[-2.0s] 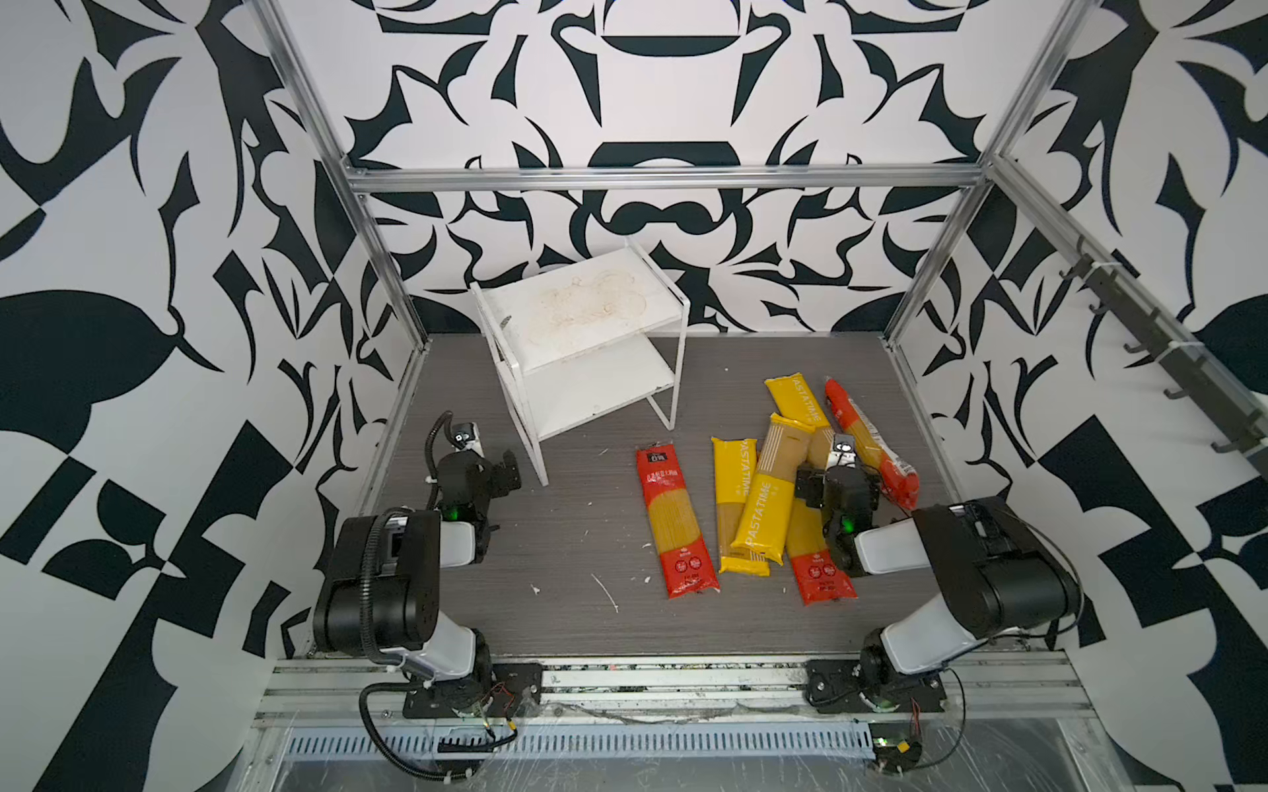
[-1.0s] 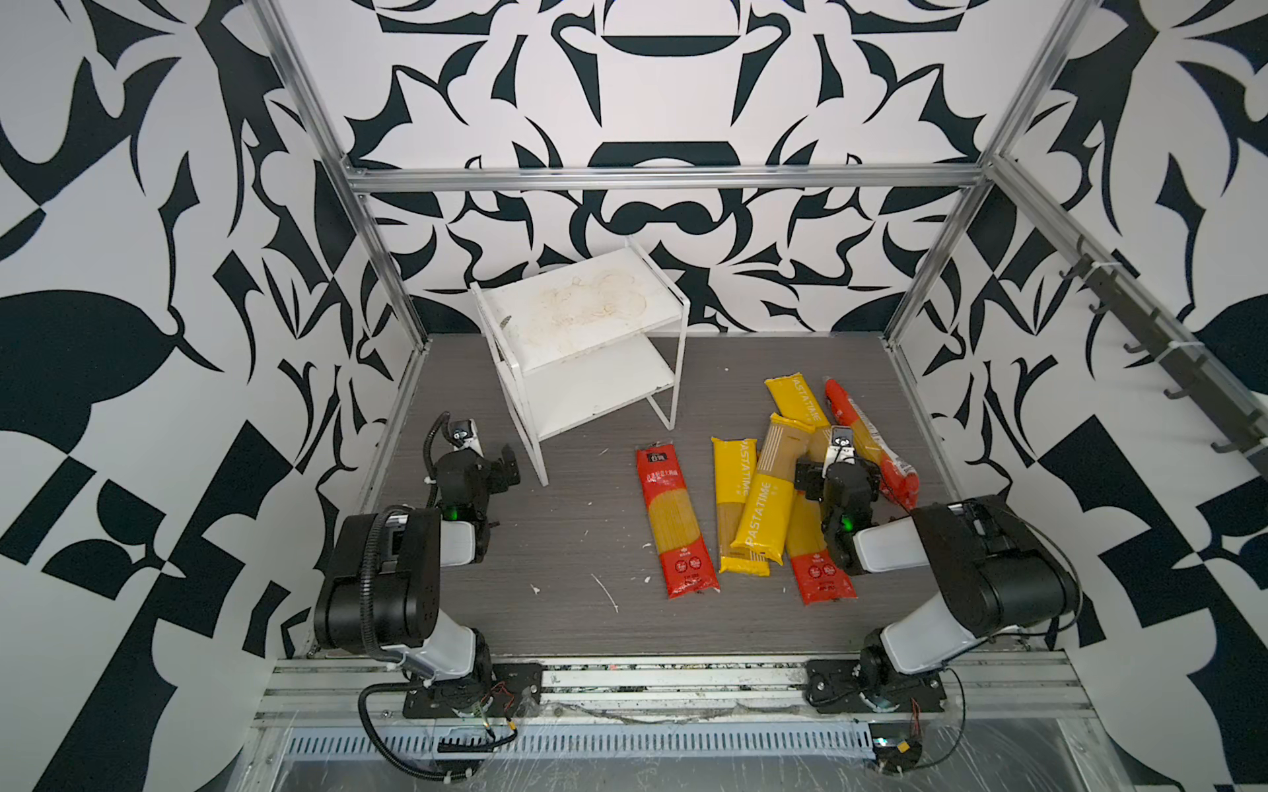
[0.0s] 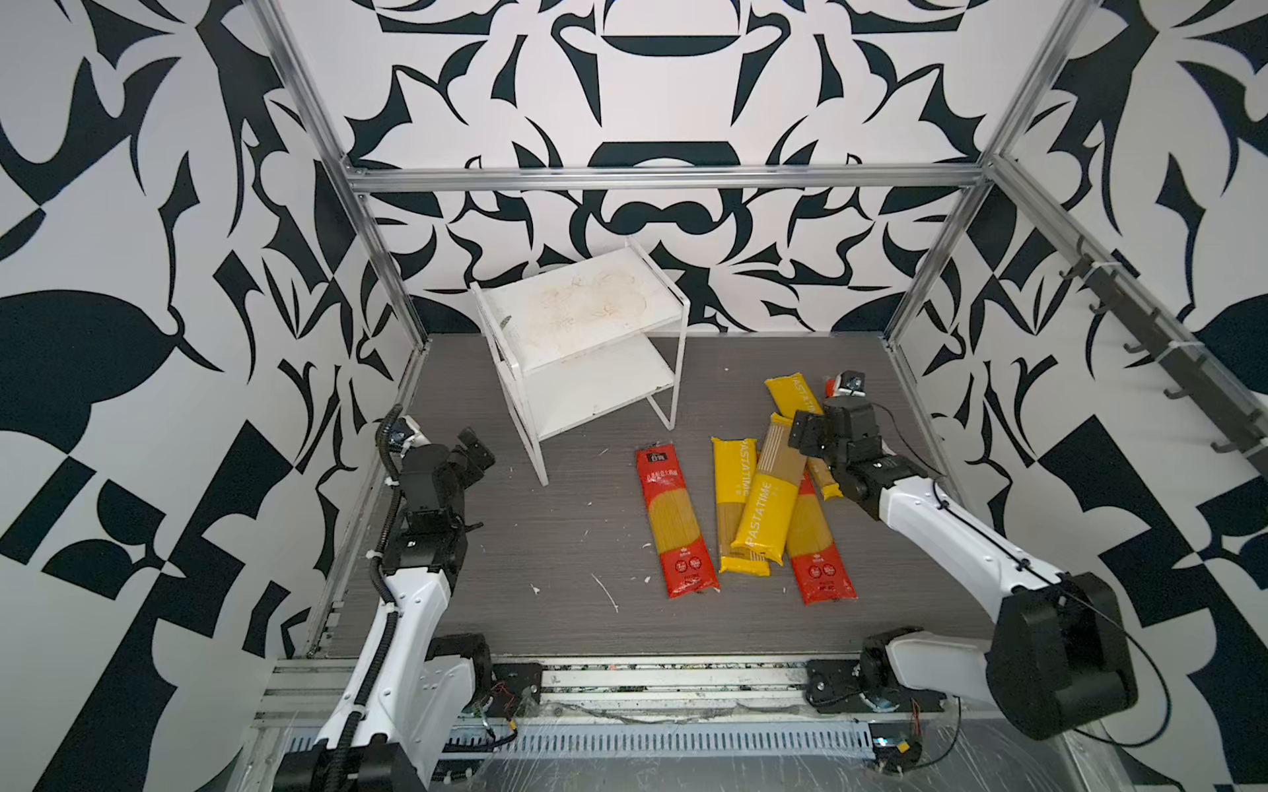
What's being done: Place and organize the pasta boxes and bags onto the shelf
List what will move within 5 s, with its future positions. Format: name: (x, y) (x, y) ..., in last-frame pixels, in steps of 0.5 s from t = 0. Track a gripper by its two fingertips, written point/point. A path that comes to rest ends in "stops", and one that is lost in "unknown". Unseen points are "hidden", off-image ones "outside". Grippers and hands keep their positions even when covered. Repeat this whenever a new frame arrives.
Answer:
red spaghetti bag: (676, 519) (676, 519) (676, 519) (676, 519) (675, 519) (675, 523) (684, 533) (682, 519) (676, 493) (664, 463) (659, 453)
robot's left gripper: (422, 461)/(469, 431) (462, 478)/(497, 449) (510, 506)/(545, 486) (529, 493)/(558, 477) (556, 514)/(582, 499) (578, 513)/(605, 497) (585, 503)/(613, 484) (594, 489)/(622, 471) (616, 469)/(643, 451) (634, 452)/(655, 439) (645, 421)/(654, 415)
robot's right gripper: (799, 419)/(847, 429) (731, 476)/(766, 479) (684, 511)/(710, 511) (676, 513)/(703, 515) (677, 509)/(688, 511) (682, 514)/(685, 515) (685, 519)/(686, 519) (681, 506)/(681, 506) (677, 485)/(677, 485) (667, 452)/(667, 451) (659, 445)/(659, 445)

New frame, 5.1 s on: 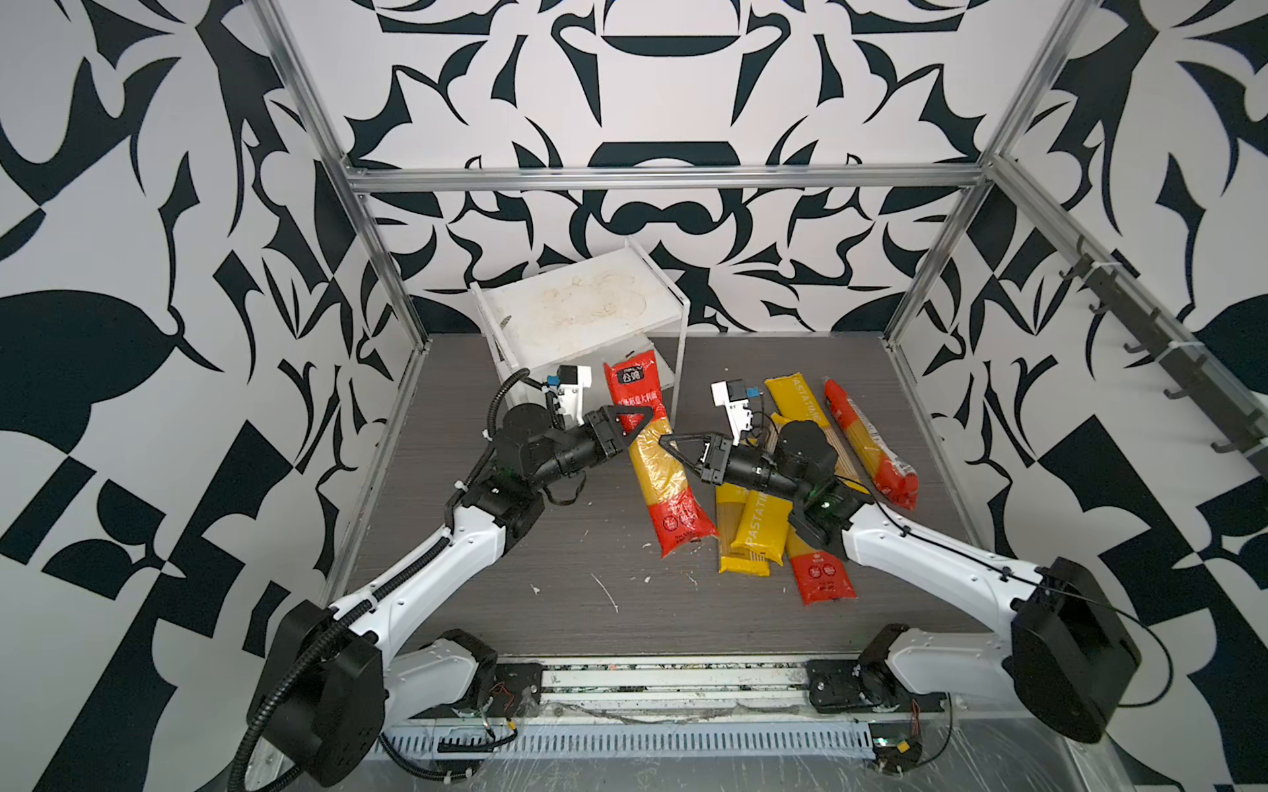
red spaghetti bag: (658, 451) (656, 447) (647, 408) (618, 374) (600, 364) (594, 362) (582, 347) (547, 335) (532, 335) stops
robot's left gripper: (646, 419)/(654, 413) (644, 412)/(651, 406) (634, 373)/(640, 368) (604, 338)/(609, 332) (586, 332)/(591, 325) (575, 328)/(579, 320) (541, 336)/(557, 312) (480, 344)/(510, 322) (479, 352)/(510, 332) (497, 370)/(525, 355) (504, 381)/(531, 367)
robot's right gripper: (659, 444)/(659, 444) (661, 437)/(665, 437) (663, 447)/(680, 439) (655, 436)/(673, 430) (634, 419)/(649, 422) (624, 406)/(628, 409) (609, 390)/(611, 394) (565, 362)/(568, 367) (545, 363)/(556, 377) (542, 367)/(546, 372) (537, 365)/(555, 387)

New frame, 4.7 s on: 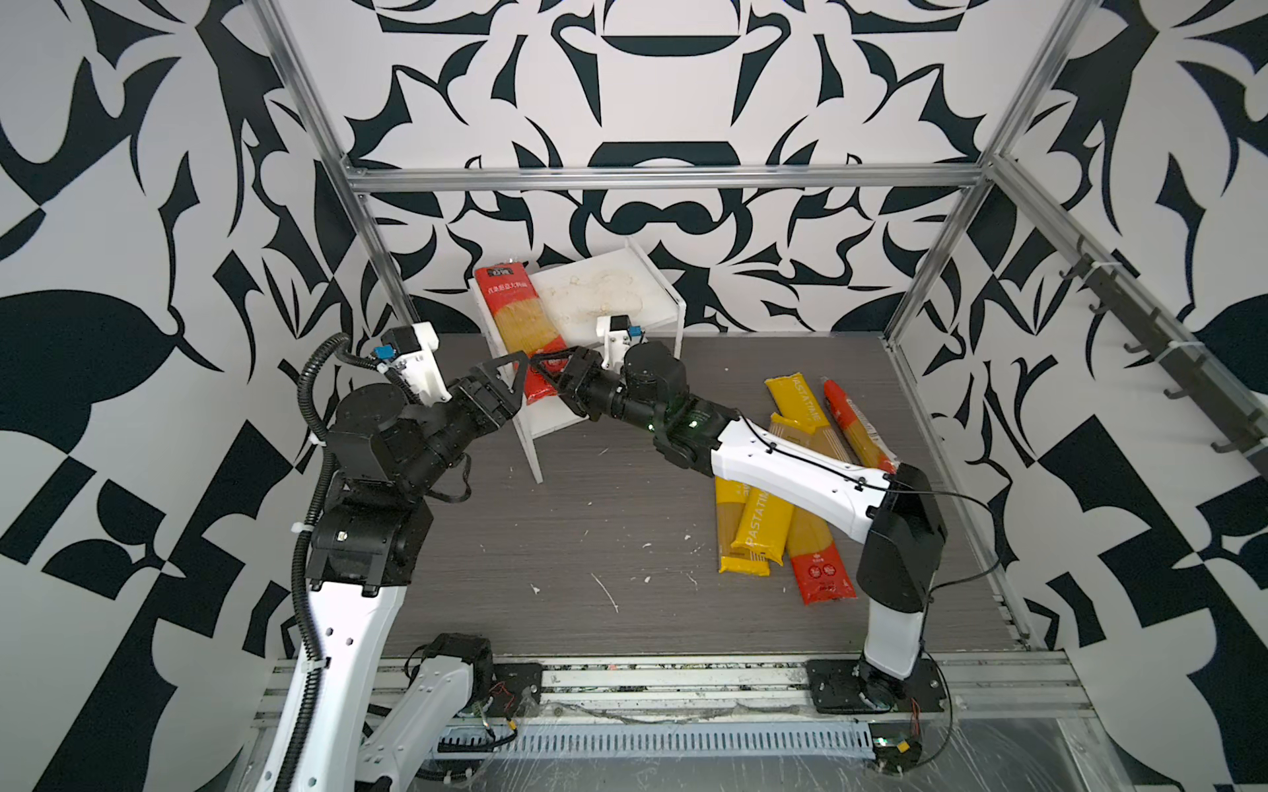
red spaghetti bag: (804, 525) (804, 525) (804, 525) (804, 525) (804, 525) (804, 525) (804, 525) (804, 525) (794, 526) (783, 520) (781, 507)
yellow spaghetti bag: (773, 487) (773, 487) (773, 487) (773, 487) (773, 487) (767, 484) (748, 480) (729, 479) stops
robot's left gripper: (498, 370)/(526, 356) (519, 397)/(546, 388) (550, 441)/(578, 440) (601, 496)/(632, 503) (643, 510)/(675, 518) (677, 498)/(707, 502) (684, 501)/(714, 504) (712, 500)/(742, 502) (714, 506)/(743, 508) (714, 504)/(743, 506) (711, 493)/(740, 494)
robot's right gripper: (530, 360)/(542, 375) (552, 376)/(570, 398) (582, 391)/(599, 407) (634, 415)/(645, 426) (737, 454)/(754, 462) (781, 499)/(809, 508) (738, 483)/(762, 491) (802, 496)/(840, 514) (782, 513)/(808, 531) (782, 510)/(788, 514) (786, 503)/(788, 504)

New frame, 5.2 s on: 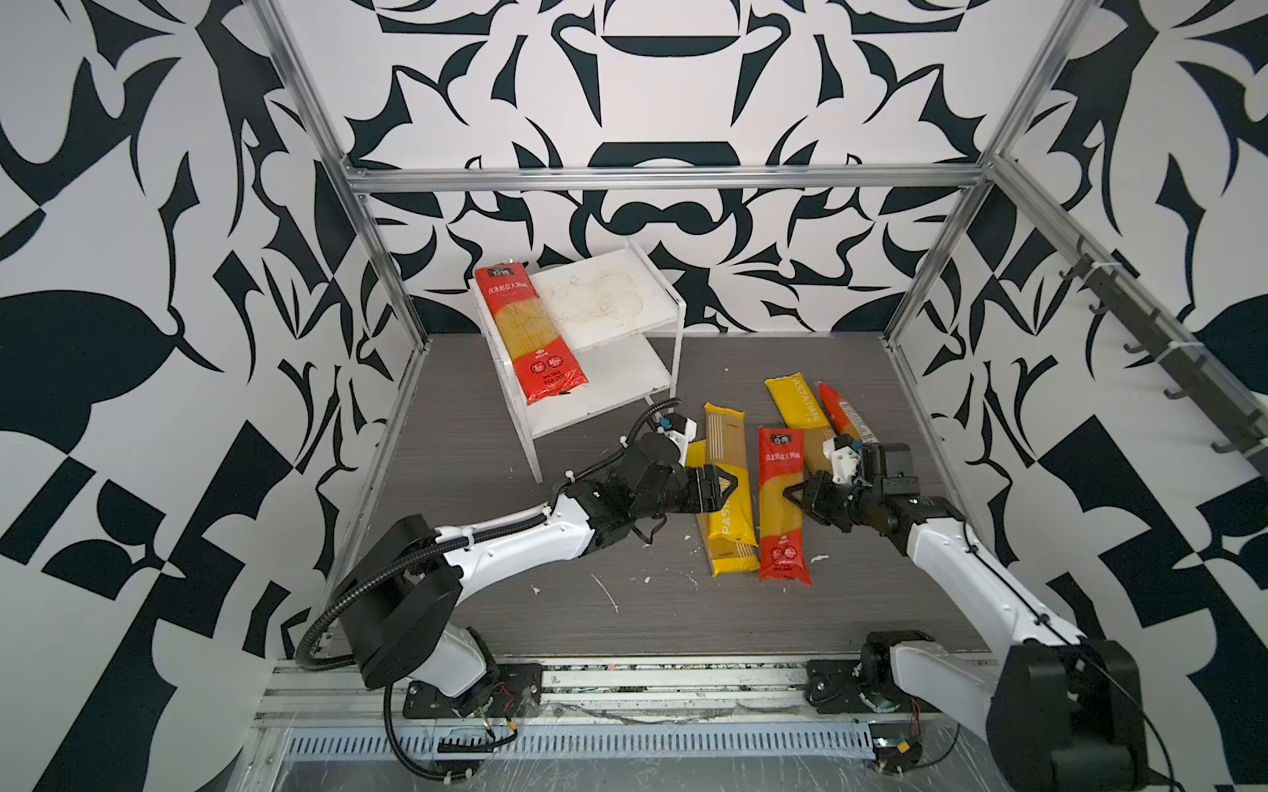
red spaghetti bag: (783, 503) (729, 481) (711, 473) (711, 468) (703, 434) (689, 401) (674, 379) (653, 344) (630, 300) (632, 300) (601, 304)
robot's left gripper: (706, 483)/(736, 482) (694, 445)/(727, 438) (699, 428)/(711, 424) (702, 419)/(710, 416) (700, 385)/(707, 383) (672, 353)/(678, 349) (653, 331)/(659, 323) (627, 308)/(640, 292) (621, 326)/(638, 308) (658, 388)/(686, 385) (654, 479)/(689, 492)
robot's right gripper: (784, 495)/(786, 496) (733, 473)/(733, 473) (713, 465)/(713, 465) (714, 461)/(720, 461) (723, 479)/(732, 476) (716, 450)/(716, 454) (715, 428)/(713, 430) (694, 395)/(693, 396) (674, 331)/(673, 333) (664, 322)/(664, 324) (620, 330)/(620, 332)

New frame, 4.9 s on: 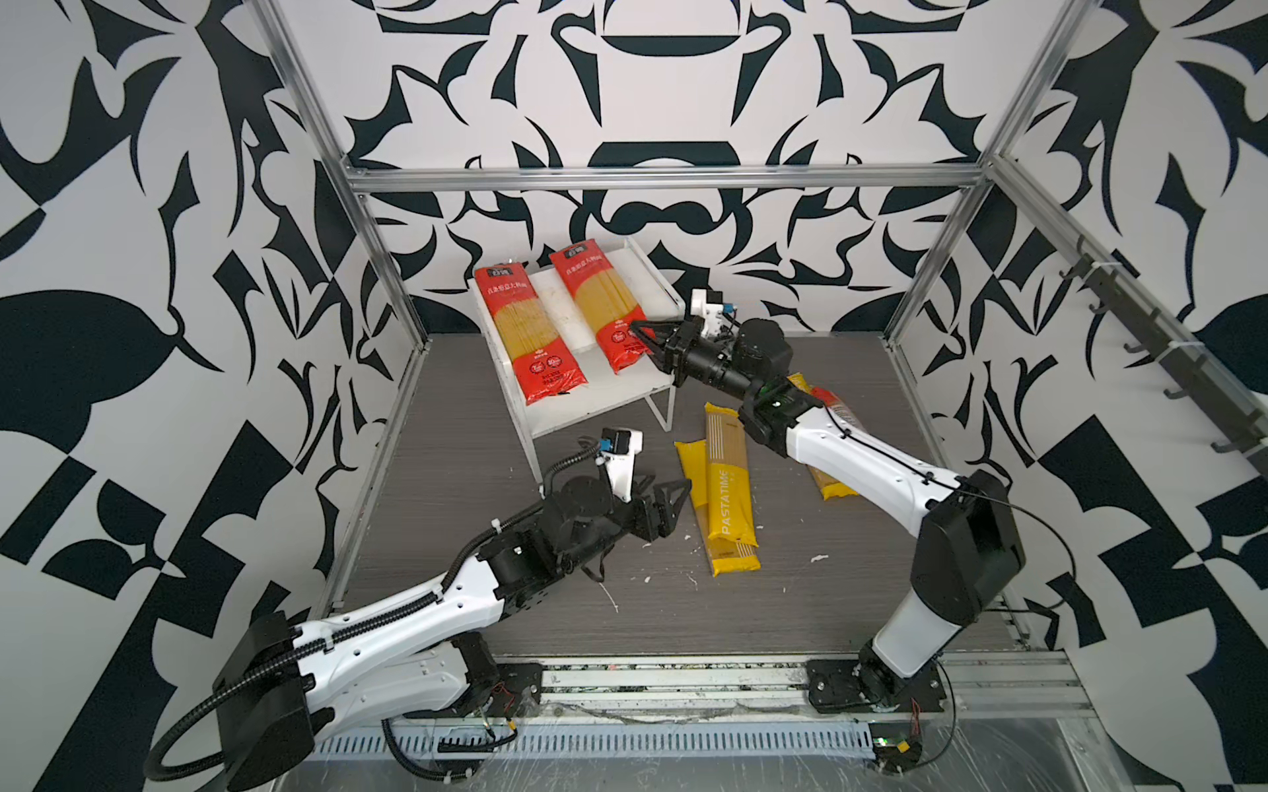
red spaghetti bag: (602, 303) (589, 310) (578, 315) stops
robot's left gripper: (656, 472)/(690, 483) (650, 479)/(685, 492) (652, 477)/(688, 491) (681, 466)/(717, 480) (713, 458)/(749, 471) (721, 462)/(755, 474) stops
robot's right gripper: (629, 327)/(629, 329) (601, 336)/(601, 337) (613, 325)/(615, 350) (719, 364)/(728, 384) (823, 413)/(860, 428) (831, 439)/(870, 438) (845, 437)/(862, 434) (860, 423)/(860, 423) (842, 408)/(865, 407) (824, 419)/(853, 413) (829, 415)/(856, 409)

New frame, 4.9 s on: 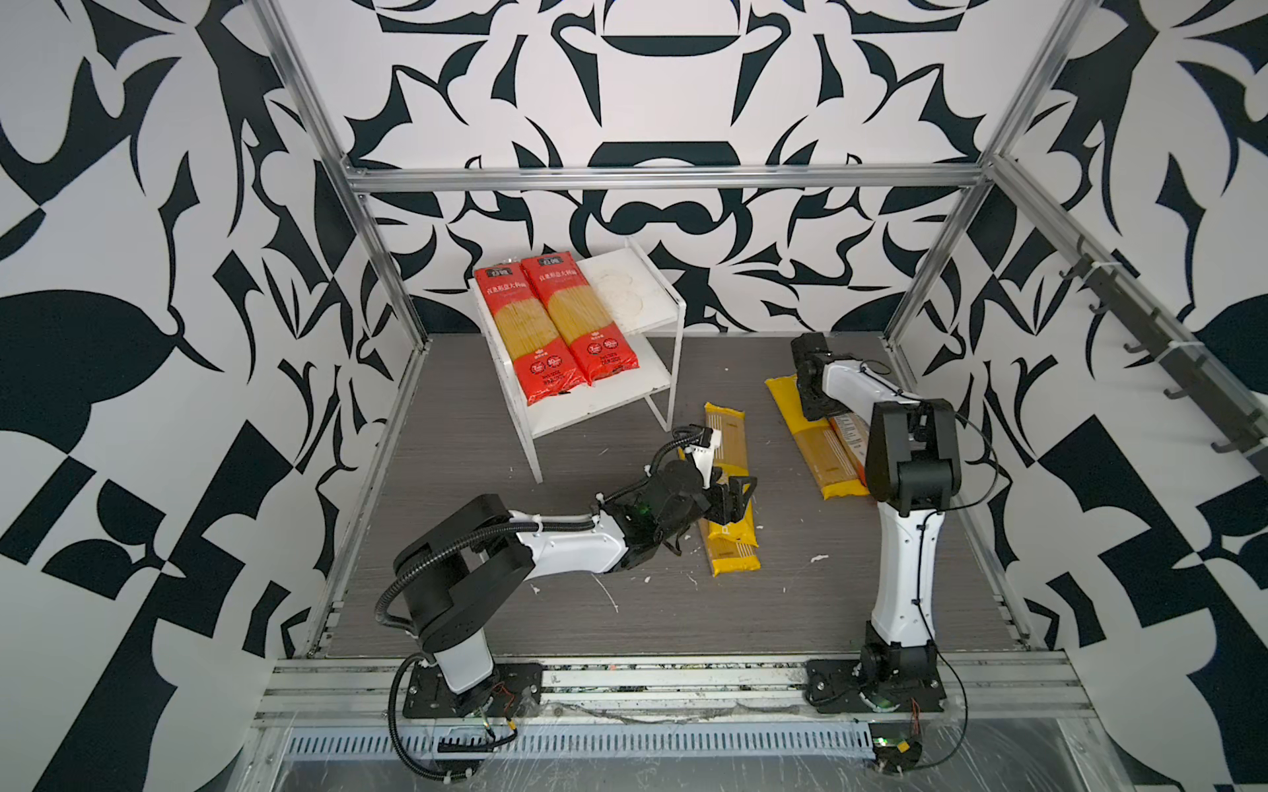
red spaghetti bag: (856, 447) (860, 450) (845, 437) (798, 434) (760, 434) (742, 432) (732, 434) (734, 431) (730, 402) (721, 365) (713, 343)
robot's left gripper: (722, 471)/(756, 481) (720, 473)/(754, 484) (730, 469)/(763, 483) (731, 449)/(764, 465) (719, 441)/(751, 458) (716, 444)/(742, 464) (723, 445)/(738, 462) (734, 449)/(740, 455) (731, 422)/(738, 423) (727, 373)/(736, 373) (722, 355)/(730, 352)
robot's right gripper: (826, 412)/(854, 405) (848, 412)/(855, 411) (842, 388)/(850, 387) (795, 387)/(802, 387) (759, 387)/(763, 386) (752, 378)/(752, 376) (730, 383)/(727, 382) (744, 366)/(734, 364) (799, 366)/(789, 376) (784, 414)/(786, 429) (737, 413)/(741, 426)

